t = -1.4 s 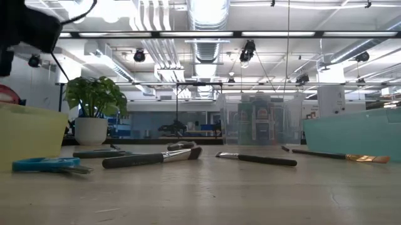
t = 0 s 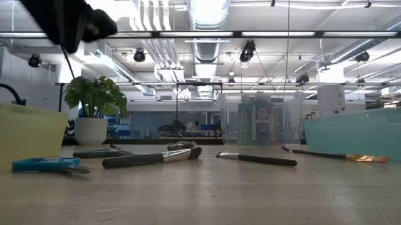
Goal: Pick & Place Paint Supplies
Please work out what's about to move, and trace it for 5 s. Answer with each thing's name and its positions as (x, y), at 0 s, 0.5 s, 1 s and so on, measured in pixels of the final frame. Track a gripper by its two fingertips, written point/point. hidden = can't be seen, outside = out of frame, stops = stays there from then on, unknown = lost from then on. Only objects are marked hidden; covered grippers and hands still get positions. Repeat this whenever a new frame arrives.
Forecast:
blue-handled scissors: (50, 165) (48, 165) (47, 166) (55, 151) (80, 113) (50, 82) (16, 59) hidden hidden hidden hidden
robot's left gripper: (70, 57)/(57, 48) (28, 134)/(7, 130) (22, 162)/outside (30, 178)/(9, 180) (35, 139)/(34, 139) (110, 44)/(110, 44) outside outside outside outside (145, 33)/(146, 28)

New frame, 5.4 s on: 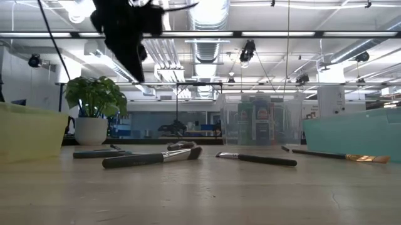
dark grey-handled scissors: (105, 154) (105, 154) (105, 154) (105, 154) (105, 154) (103, 153) (103, 154) (102, 154) (97, 154) (98, 150) (99, 146)
robot's left gripper: (142, 84)/(140, 81) (142, 142)/(136, 142) (146, 148)/(141, 149) (141, 156)/(136, 157) (137, 159)/(133, 160) (136, 159)/(136, 159) (130, 142)/(126, 141) (121, 148)/(115, 148) (107, 155)/(99, 156) (116, 161)/(108, 163) (112, 161)/(108, 162)
robot's right gripper: outside outside/(282, 1) outside outside outside outside outside outside/(285, 0) outside/(286, 4) outside/(286, 3) outside/(283, 1)

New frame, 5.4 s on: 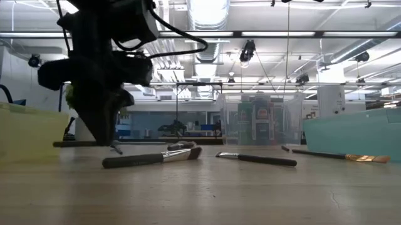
thick black brush with silver ferrule: (152, 158) (152, 158) (152, 158) (152, 158) (152, 158) (152, 158) (152, 158) (152, 158) (152, 158) (149, 156) (145, 153)
robot's left gripper: (107, 145)/(103, 145) (61, 85)/(55, 81) outside outside outside (122, 49)/(124, 31) (182, 33)/(187, 19) (185, 99)/(192, 95) (193, 143)/(201, 142) (188, 159)/(194, 160) (212, 116)/(212, 115)

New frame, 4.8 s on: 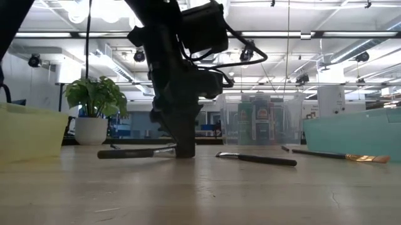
thick black brush with silver ferrule: (145, 153) hidden hidden hidden hidden hidden (323, 8) (361, 66) hidden hidden hidden
robot's left gripper: (187, 160)/(188, 160) outside outside outside outside outside (174, 24)/(183, 6) (159, 59)/(172, 46) (159, 62)/(173, 48) (128, 81)/(146, 71) (121, 114)/(133, 110)
robot's right gripper: outside outside outside outside outside outside (307, 7)/(308, 9) (368, 71)/(369, 73) (384, 103)/(390, 106) (364, 86)/(380, 96) (326, 53)/(341, 68)

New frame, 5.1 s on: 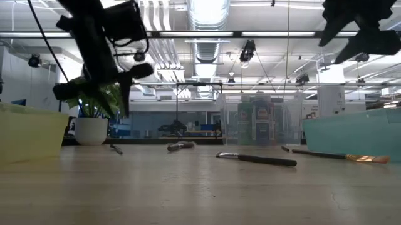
thin black paintbrush: (117, 149) (117, 149) (117, 149) (117, 149) (117, 149) (119, 149) (125, 150) (123, 149) (123, 149) (127, 149) (130, 149)
robot's left gripper: (116, 121)/(128, 117) (119, 142)/(130, 137) (122, 140)/(133, 136) (114, 142)/(125, 139) (114, 150)/(126, 147) (113, 152)/(114, 152) (159, 123)/(159, 123) (149, 123)/(153, 122) (132, 135)/(144, 131) (134, 150)/(145, 146) (145, 148)/(145, 148)
robot's right gripper: (321, 47)/(335, 63) (310, 32)/(322, 50) (310, 29)/(321, 48) (311, 31)/(322, 49) (311, 31)/(321, 49) (310, 30)/(321, 49) (306, 24)/(316, 44) (300, 17)/(309, 38) stops

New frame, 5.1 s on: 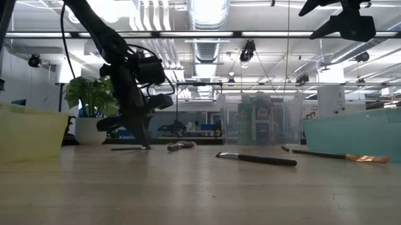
thin black paintbrush: (131, 149) (170, 85) (209, 21) hidden hidden hidden (298, 40) (342, 76) hidden hidden hidden
robot's left gripper: (146, 146)/(146, 146) (161, 113)/(161, 113) (205, 25)/(205, 25) outside outside outside outside (183, 12)/outside (181, 19)/outside (177, 41)/(188, 22) (179, 113)/(195, 106)
robot's right gripper: (300, 16)/(310, 37) (300, 15)/(309, 37) outside/(276, 13) outside/(228, 6) outside/(209, 8) outside (248, 20)/(248, 20) (364, 100)/(364, 100) (383, 118)/(389, 119) (360, 103)/(378, 110) (329, 62)/(344, 74)

